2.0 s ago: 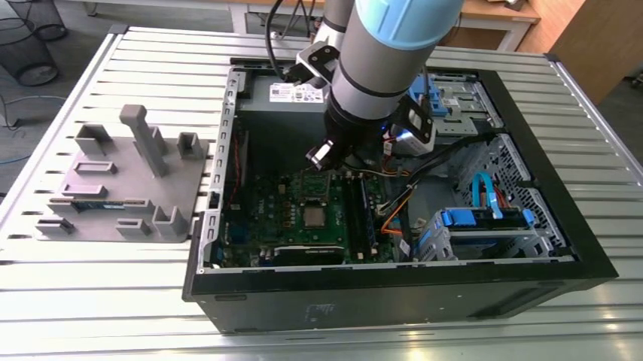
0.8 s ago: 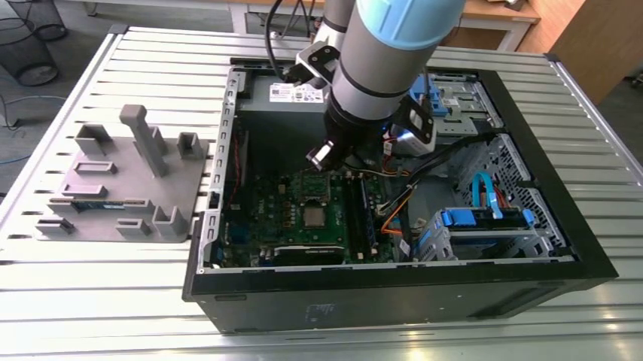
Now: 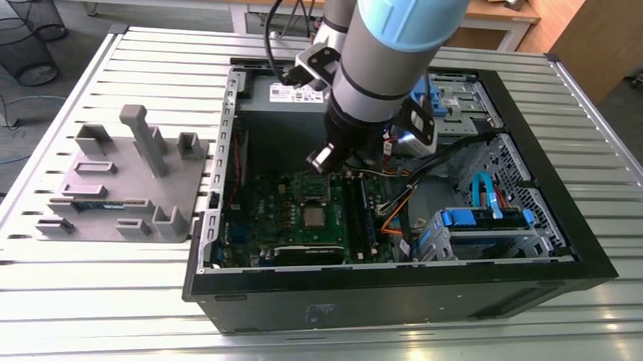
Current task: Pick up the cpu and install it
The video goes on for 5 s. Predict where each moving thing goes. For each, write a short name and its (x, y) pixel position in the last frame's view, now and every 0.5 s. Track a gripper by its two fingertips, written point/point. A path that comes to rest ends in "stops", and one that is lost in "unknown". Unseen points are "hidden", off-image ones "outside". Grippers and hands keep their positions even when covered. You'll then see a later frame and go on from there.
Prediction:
metal CPU socket load plate: (313, 188) (313, 190) (313, 192) (313, 194) (313, 200) (313, 207) (313, 214) stops
gripper: (337, 169)/(337, 169) (337, 170)/(337, 171) (337, 173)/(337, 173) (337, 176)/(337, 176) (337, 179)/(337, 180) (337, 183)/(337, 183) (337, 186)/(337, 186) (337, 188)/(337, 188) (337, 188)/(337, 188) (337, 188)/(337, 188) (330, 189)/(330, 190)

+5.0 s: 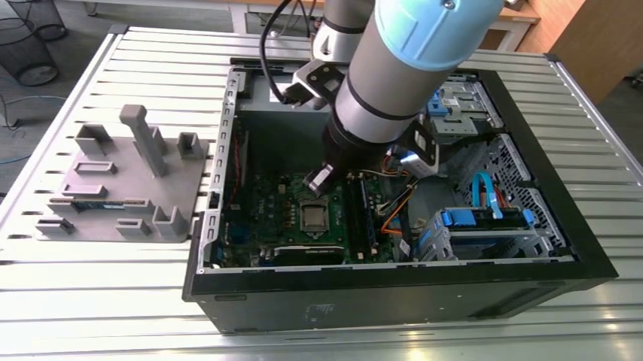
gripper: (330, 189)/(330, 190) (327, 190)/(327, 190) (327, 193)/(327, 193) (328, 199)/(328, 199) (328, 202)/(328, 202) (326, 203)/(326, 203) (326, 203)/(326, 203) (326, 203)/(326, 203) (326, 203)/(326, 203) (327, 200)/(326, 200) (327, 195)/(327, 195)

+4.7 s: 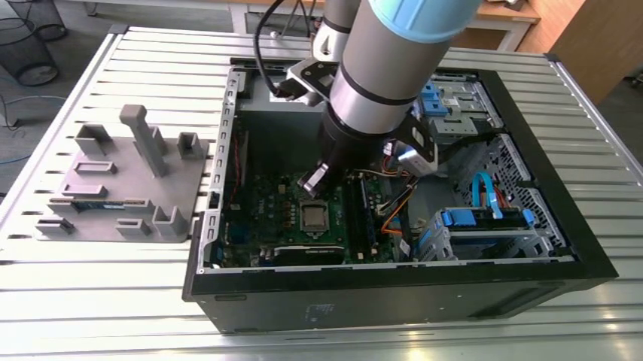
gripper: (327, 198)/(327, 198) (327, 193)/(327, 193) (327, 192)/(327, 192) (328, 186)/(327, 186) (327, 178)/(327, 179) (329, 175)/(329, 175) (332, 169)/(331, 169) (336, 166)/(336, 167) (341, 165)/(341, 165) stops

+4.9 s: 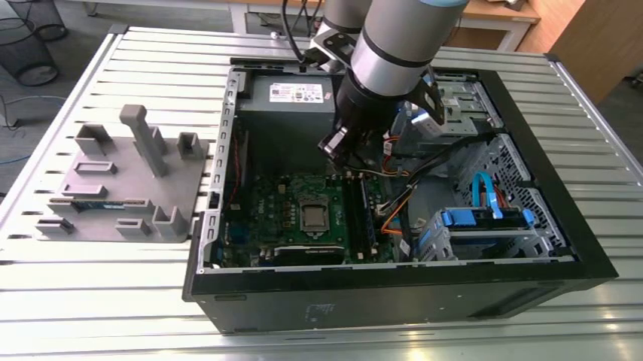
gripper: (342, 165)/(341, 165) (341, 165)/(341, 165) (340, 167)/(340, 167) (340, 169)/(340, 169) (340, 170)/(340, 170) (340, 171)/(340, 171) (340, 173)/(340, 173) (341, 176)/(341, 176) (341, 179)/(341, 179) (341, 183)/(341, 183) (342, 186)/(341, 186)

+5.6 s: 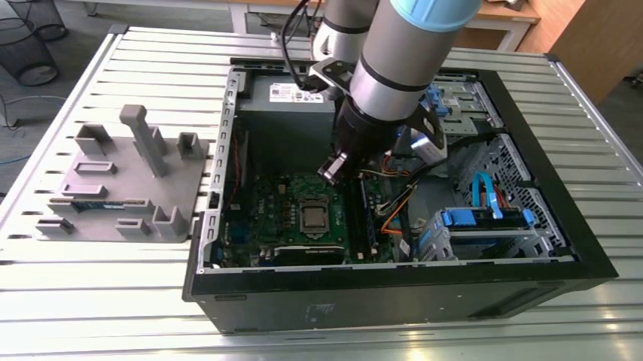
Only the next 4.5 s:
gripper: (342, 191)/(342, 191) (342, 196)/(342, 196) (342, 198)/(342, 198) (342, 199)/(342, 200) (340, 200)/(339, 201) (338, 201)/(338, 201) stops

